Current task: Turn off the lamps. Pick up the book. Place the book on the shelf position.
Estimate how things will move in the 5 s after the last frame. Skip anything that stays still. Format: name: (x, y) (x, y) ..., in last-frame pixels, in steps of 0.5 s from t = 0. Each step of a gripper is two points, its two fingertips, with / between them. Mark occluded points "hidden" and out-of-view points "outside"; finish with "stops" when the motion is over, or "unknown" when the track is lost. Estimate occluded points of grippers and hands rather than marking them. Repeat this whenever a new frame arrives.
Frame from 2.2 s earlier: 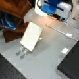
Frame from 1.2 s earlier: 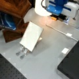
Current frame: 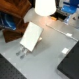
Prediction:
gripper: (67, 14)/(78, 18) (70, 16)/outside (72, 17)/outside (73, 18)/outside (74, 18)/outside (77, 20)/(78, 20) (75, 22)/(75, 22) (74, 26)/(74, 26) (74, 31)/(74, 31) (73, 33)/(73, 33) (73, 35)/(73, 35)

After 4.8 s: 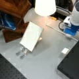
gripper: (73, 34)/(73, 34) (73, 36)/(73, 36) (72, 38)/(72, 38) (72, 34)/(72, 34) (71, 30)/(71, 30) (71, 27)/(71, 27) (71, 24)/(71, 24) (67, 22)/(74, 25) (64, 20)/(74, 25) (59, 21)/(69, 27) (50, 27)/(60, 33)

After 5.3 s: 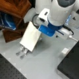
gripper: (45, 29)/(56, 36) (41, 30)/(51, 37) (36, 31)/(47, 37) (37, 31)/(46, 37) (38, 30)/(46, 36) (39, 30)/(46, 35) (37, 28)/(44, 34) (36, 27)/(42, 33) (36, 27)/(43, 32) (37, 29)/(42, 33) (39, 31)/(40, 32)

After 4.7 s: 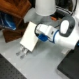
white book: (32, 36) (30, 36) (30, 36) (27, 36) (26, 33) (25, 30) (25, 27) (24, 22) (25, 15) (24, 7) (22, 3)
gripper: (37, 30)/(41, 33) (39, 31)/(40, 32) (39, 31)/(39, 32) (35, 30)/(36, 31) (32, 29)/(33, 30) (32, 26)/(32, 26) (33, 22)/(33, 22) (33, 16)/(34, 17) (33, 9)/(34, 10) (34, 1)/(35, 1) outside

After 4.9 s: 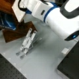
white book: (22, 3) (22, 1) (23, 1) (22, 1) (19, 0) (19, 1) (20, 1) (20, 2) (23, 4) (24, 5) (24, 5)

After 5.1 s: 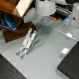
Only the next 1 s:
gripper: outside outside outside/(53, 4)

